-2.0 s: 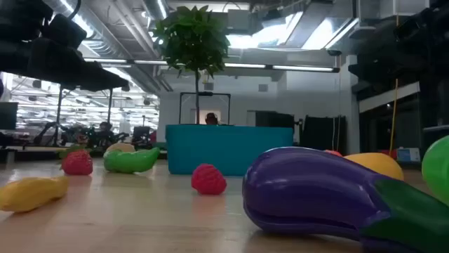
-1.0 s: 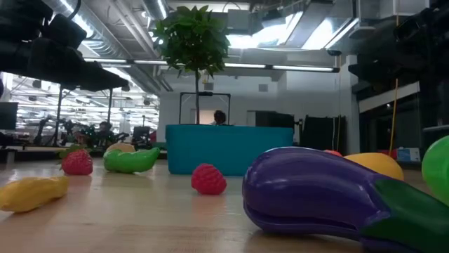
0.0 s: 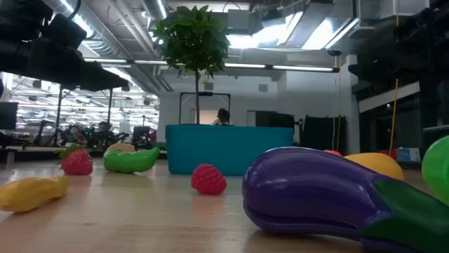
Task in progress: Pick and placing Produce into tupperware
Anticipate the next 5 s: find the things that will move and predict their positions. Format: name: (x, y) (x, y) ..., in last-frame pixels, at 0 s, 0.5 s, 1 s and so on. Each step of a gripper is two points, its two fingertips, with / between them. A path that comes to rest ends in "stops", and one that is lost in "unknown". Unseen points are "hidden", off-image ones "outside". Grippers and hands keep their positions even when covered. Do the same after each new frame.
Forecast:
robot's left gripper: (127, 84)/(118, 81) (127, 84)/(118, 81) (127, 84)/(118, 81) (127, 84)/(118, 81) (127, 84)/(118, 81) (128, 81)/(121, 75) (129, 72)/(123, 63) (132, 63)/(125, 51) (148, 71)/(143, 61) (158, 88)/(156, 83) (153, 94)/(155, 92)
robot's right gripper: (368, 54)/(349, 70) (368, 54)/(349, 70) (368, 55)/(349, 69) (368, 55)/(349, 69) (368, 55)/(349, 69) (368, 55)/(349, 69) (359, 58)/(346, 74) (362, 33)/(347, 51) (339, 50)/(330, 64) (330, 84)/(327, 91) (326, 106)/(330, 111)

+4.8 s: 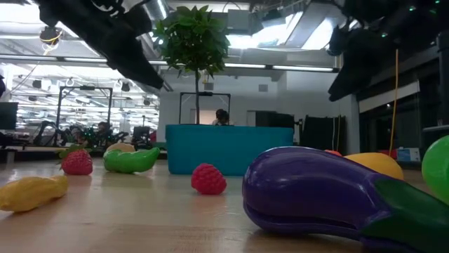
robot's left gripper: (160, 88)/(161, 85) (151, 95)/(154, 93) (151, 95)/(154, 93) (151, 95)/(154, 93) (151, 95)/(154, 93) (151, 95)/(154, 93) (151, 95)/(154, 93) (151, 95)/(154, 93) (151, 95)/(154, 93) (152, 95)/(154, 93) (160, 86)/(162, 84)
robot's right gripper: (329, 95)/(330, 102) (318, 118)/(323, 120) (318, 137)/(319, 136) (310, 149)/(311, 146) (306, 159)/(307, 156) (302, 168)/(304, 165) (300, 167)/(302, 165) (301, 166)/(302, 165) (296, 151)/(297, 151) (283, 131)/(285, 131) (288, 85)/(289, 87)

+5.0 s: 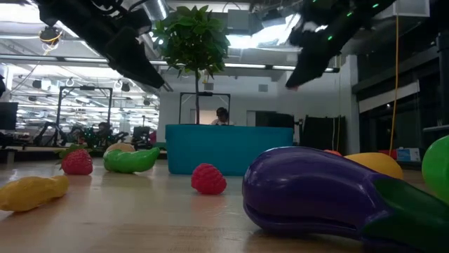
small pink-red toy fruit: (295, 83) (301, 79) (307, 75) (313, 70) (295, 78) (278, 86) (263, 95) (260, 105) (257, 116) hidden hidden
robot's left gripper: (160, 86)/(162, 84) (172, 73)/(170, 66) (175, 57)/(166, 45) (175, 58)/(166, 46) (173, 62)/(164, 52) (168, 75)/(158, 66) stops
robot's right gripper: (288, 85)/(289, 87) (308, 61)/(306, 65) (320, 56)/(314, 61) (305, 65)/(300, 70) (279, 72)/(275, 77) (260, 94)/(257, 98) (258, 95)/(255, 99) (250, 97)/(248, 101) (249, 121)/(247, 124) (250, 135)/(248, 137) (250, 153)/(248, 154)

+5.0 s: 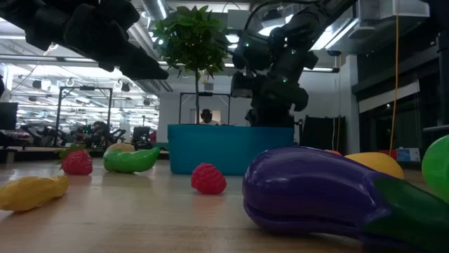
robot's left gripper: (168, 76)/(158, 67) (168, 76)/(158, 67) (168, 76)/(158, 67) (168, 76)/(158, 67) (168, 76)/(158, 67) (168, 74)/(158, 66) (169, 69)/(159, 59) (171, 66)/(161, 56) (172, 64)/(163, 54) (172, 68)/(169, 62) (172, 68)/(169, 62)
robot's right gripper: (250, 153)/(248, 154) (247, 152)/(245, 153) (249, 152)/(247, 154) (252, 152)/(246, 155) (247, 144)/(242, 148) (246, 98)/(238, 107) (267, 83)/(258, 92) (300, 85)/(289, 95) (291, 90)/(287, 98) (293, 102)/(297, 109) (291, 109)/(297, 117)

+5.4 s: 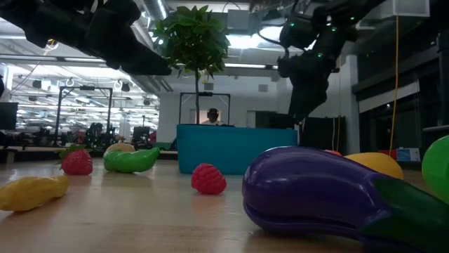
yellow toy lemon: hidden hidden hidden hidden hidden hidden hidden (288, 141) (290, 114) (301, 76) (314, 74)
robot's right gripper: (289, 117)/(295, 123) (289, 135)/(294, 140) (281, 139)/(287, 145) (282, 150)/(288, 154) (282, 159)/(288, 162) (283, 159)/(287, 162) (283, 159)/(287, 162) (283, 139)/(286, 144) (284, 108)/(285, 115) (301, 74)/(299, 82) (313, 70)/(306, 81)

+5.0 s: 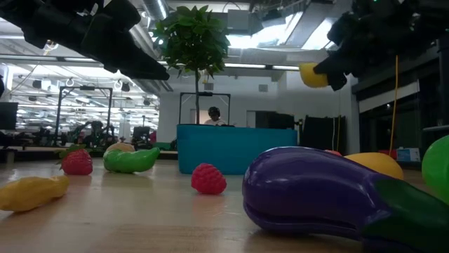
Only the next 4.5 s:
yellow toy lemon: (314, 74) (315, 66) (311, 64) (298, 69) (279, 70) (262, 74) (266, 83) (270, 91) (265, 107) (254, 127)
robot's right gripper: (313, 70)/(306, 81) (316, 64)/(307, 74) (309, 61)/(302, 71) (297, 70)/(289, 81) (275, 64)/(266, 74) (262, 72)/(255, 82) (274, 82)/(266, 93) (277, 84)/(267, 95) (268, 113)/(259, 120) (255, 130)/(248, 135)

